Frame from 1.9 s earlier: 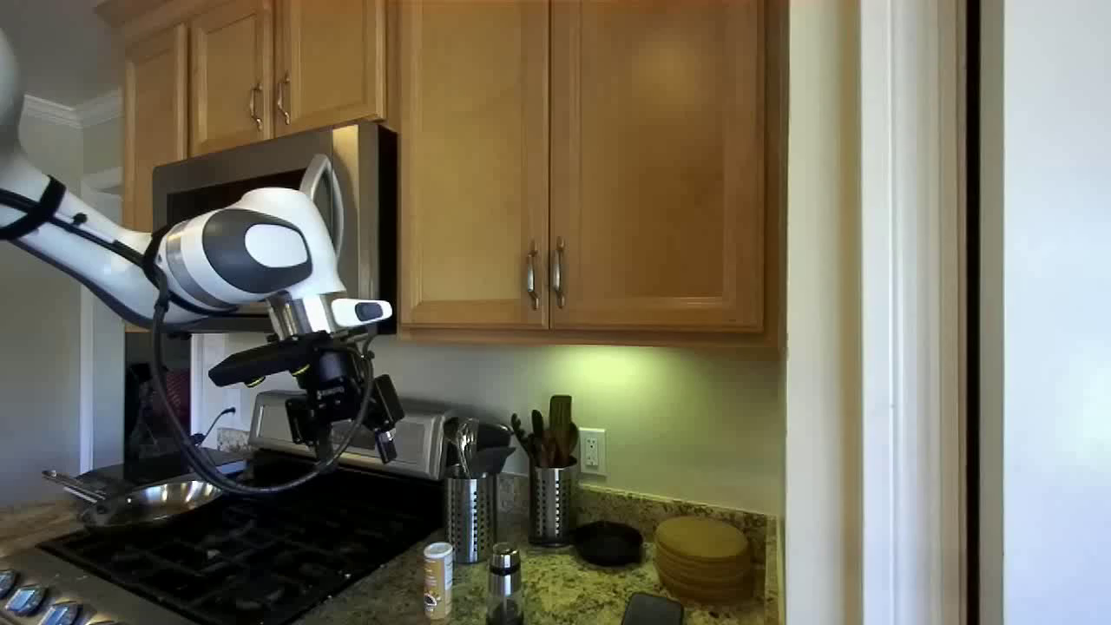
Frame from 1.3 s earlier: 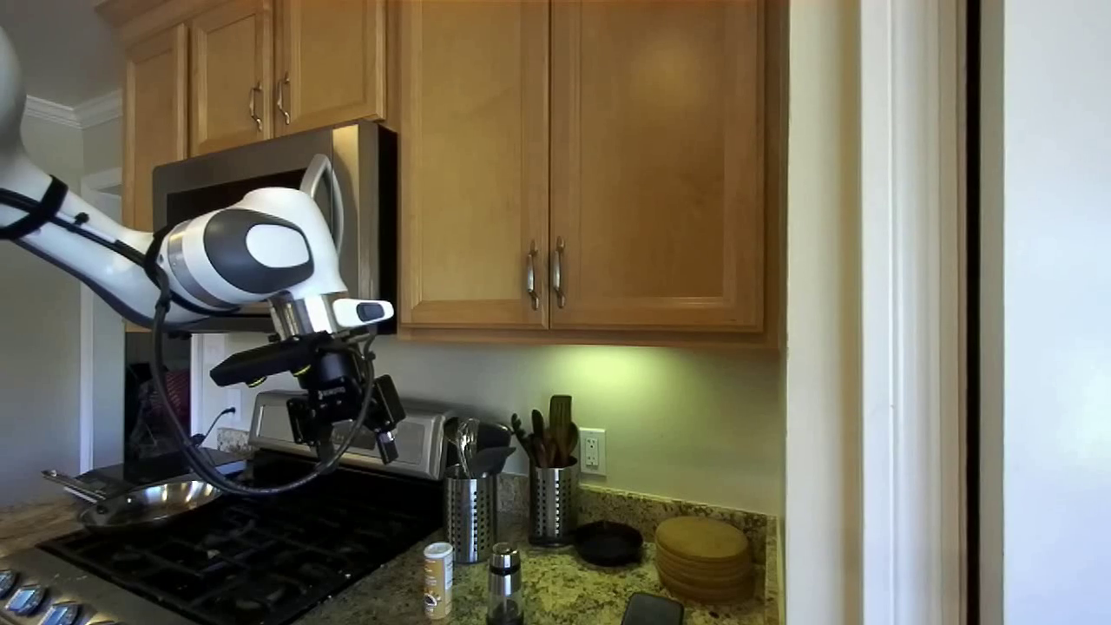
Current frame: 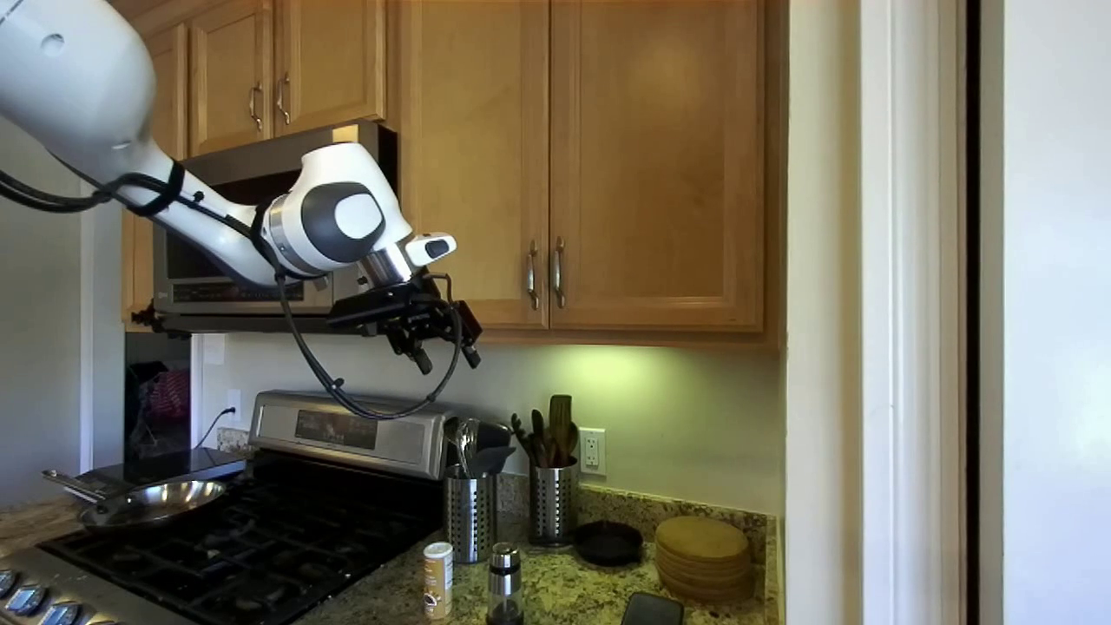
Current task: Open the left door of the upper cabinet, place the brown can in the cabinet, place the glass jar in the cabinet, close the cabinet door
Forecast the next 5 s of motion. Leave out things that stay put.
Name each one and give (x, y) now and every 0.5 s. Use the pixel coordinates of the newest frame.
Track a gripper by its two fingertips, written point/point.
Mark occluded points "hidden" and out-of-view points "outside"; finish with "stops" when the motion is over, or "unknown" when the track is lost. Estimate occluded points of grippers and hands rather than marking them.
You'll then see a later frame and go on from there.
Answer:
wooden cabinet door: (474, 163) (474, 163) (474, 163) (474, 163) (474, 163) (474, 163) (474, 163) (474, 163) (465, 163) (455, 163) (436, 163)
gripper: (476, 365)/(432, 371) (484, 347)/(441, 355) (515, 319)/(474, 328) (538, 283)/(499, 290) (542, 282)/(505, 283) (540, 284)/(511, 283) (538, 279)/(527, 279) (537, 278)/(531, 279) (528, 277)/(521, 278) (496, 276)/(491, 277) (451, 273)/(437, 277)

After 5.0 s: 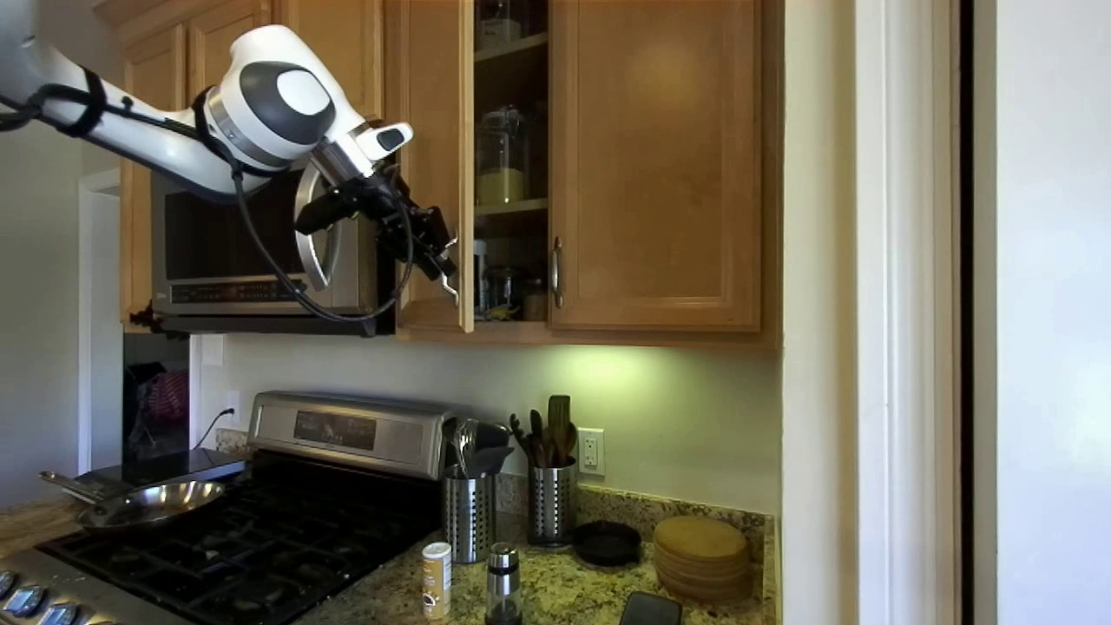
wooden cabinet door: (436, 163) (361, 165) (324, 165) (309, 165) stops
gripper: (451, 273)/(437, 277) (309, 289)/(274, 293) (239, 318)/(196, 326) (259, 321)/(219, 334) (294, 349)/(259, 362) (337, 402)/(300, 406) (367, 451)/(327, 449) (367, 455)/(327, 453) (374, 491)/(334, 488) (388, 525)/(349, 519) (400, 552)/(362, 545)

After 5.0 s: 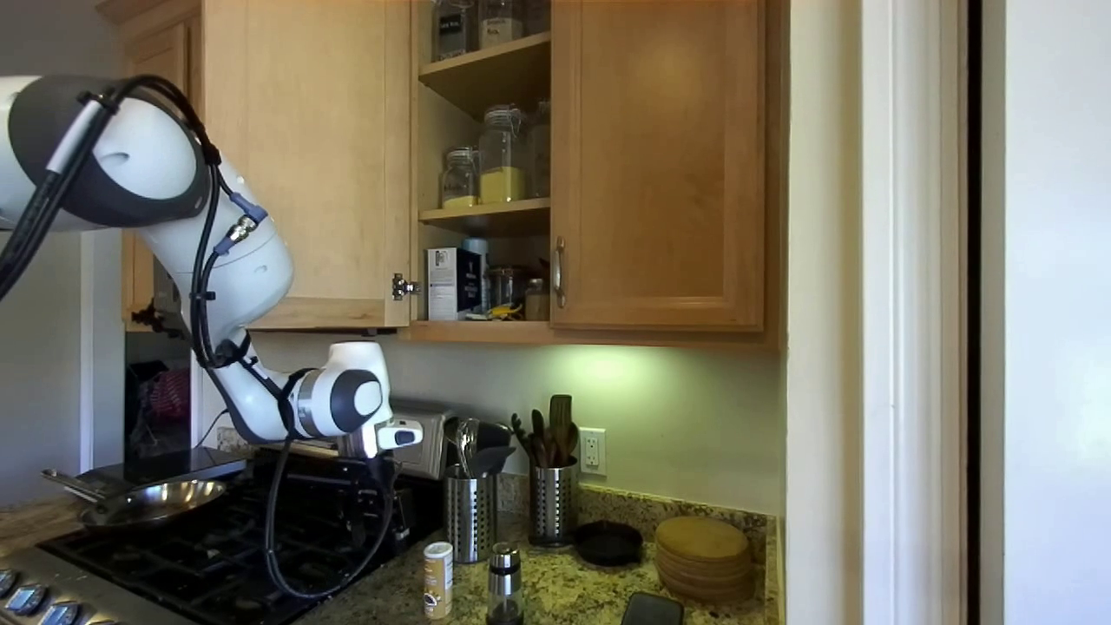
brown can: (437, 580) (437, 580) (439, 578) (441, 578) (442, 577) (441, 575) (438, 573) (436, 561) (439, 510) (446, 455) (460, 394)
gripper: (400, 552)/(362, 545) (423, 565)/(385, 559) (435, 565)/(397, 560) (446, 567)/(408, 563) (454, 568)/(417, 564) (457, 566)/(430, 563) (463, 570)/(442, 568) (447, 557)/(426, 553) (446, 509)/(425, 506) (456, 447)/(435, 445) (471, 384)/(449, 385)

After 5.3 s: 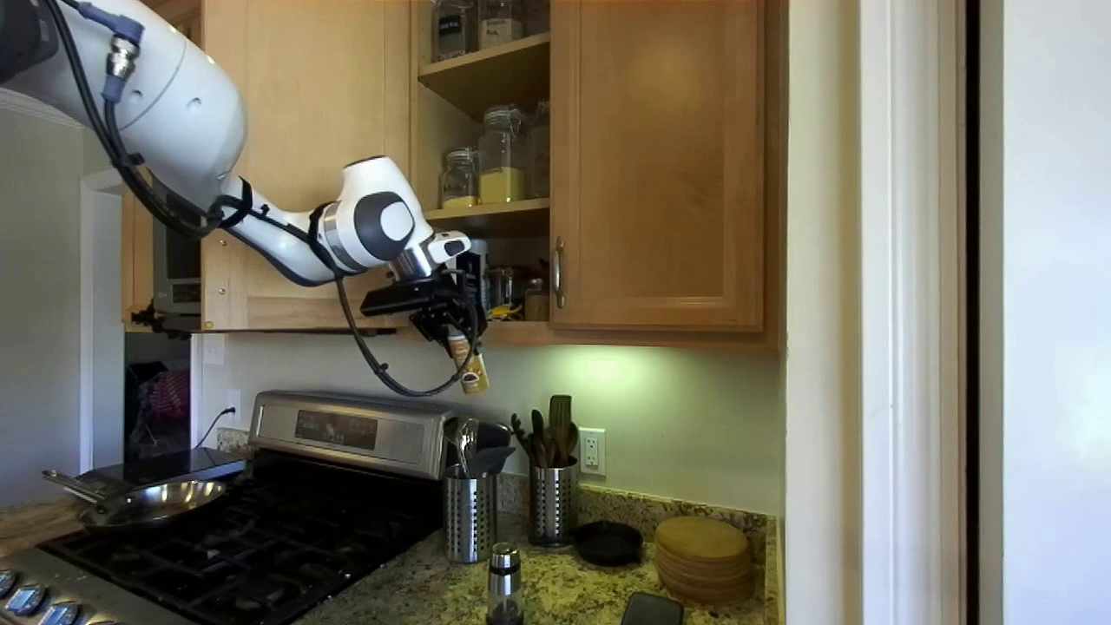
brown can: (467, 361) (469, 315) (470, 284) (479, 280) (490, 289) (496, 292) (503, 292) (511, 293) stops
gripper: (479, 355)/(457, 357) (481, 305)/(459, 309) (481, 265)/(459, 271) (491, 268)/(469, 274) (499, 278)/(476, 284) (505, 284)/(484, 291) (514, 286)/(490, 293) (523, 295)/(484, 305) (523, 291)/(485, 301) (521, 290)/(484, 301) (508, 300)/(473, 309)

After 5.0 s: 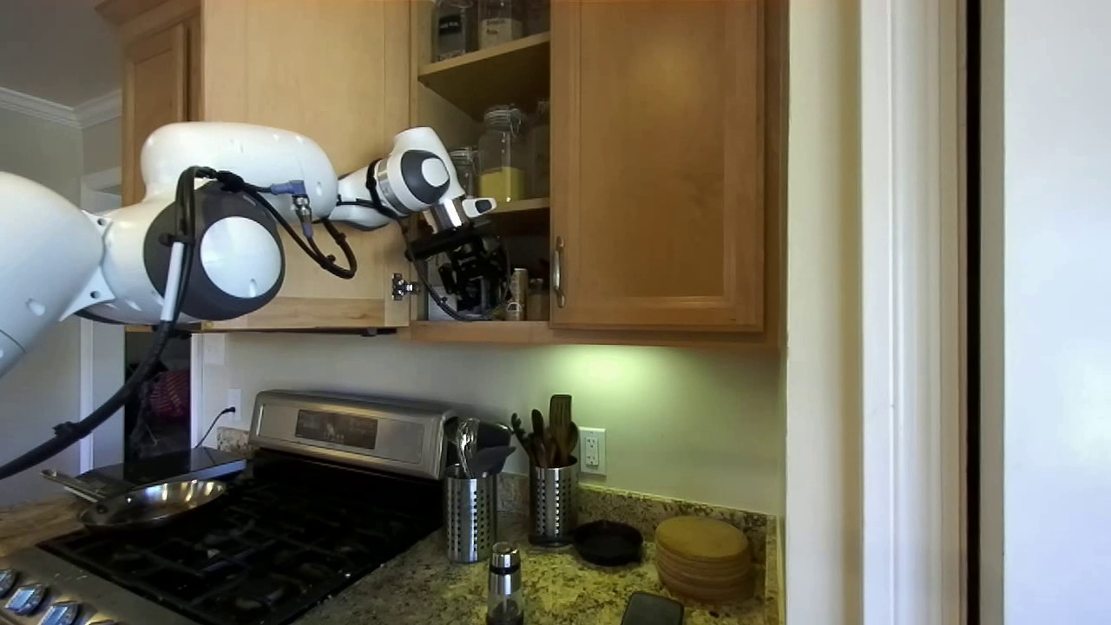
gripper: (508, 300)/(473, 309) (503, 322)/(468, 330) (497, 336)/(462, 342) (478, 391)/(442, 393) (463, 443)/(426, 442) (461, 440)/(425, 439) (464, 464)/(427, 462) (466, 527)/(428, 519) (475, 571)/(436, 557) stops

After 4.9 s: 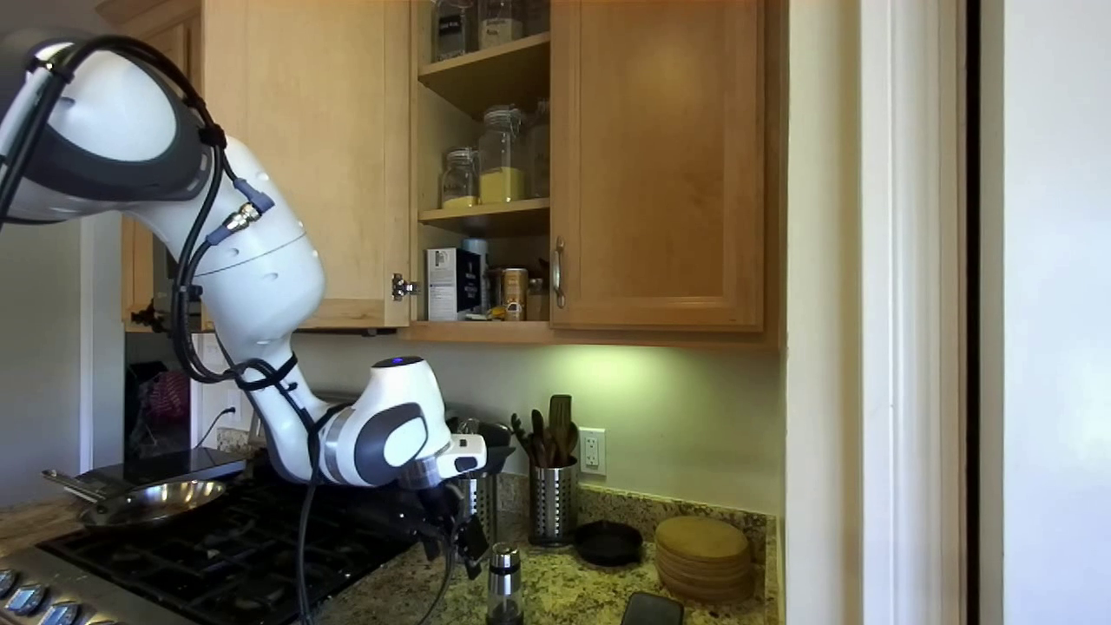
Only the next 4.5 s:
glass jar with metal lid: (503, 589) (503, 589) (503, 589) (503, 589) (504, 589) (500, 589) (495, 569) (494, 524) (495, 468) (497, 415)
gripper: (476, 575)/(438, 559) (486, 587)/(449, 570) (494, 596)/(457, 578) (519, 590)/(483, 573) (522, 592)/(497, 581) (525, 592)/(501, 580) (510, 570)/(486, 559) (511, 524)/(486, 517) (512, 469)/(486, 465) (516, 409)/(490, 406)

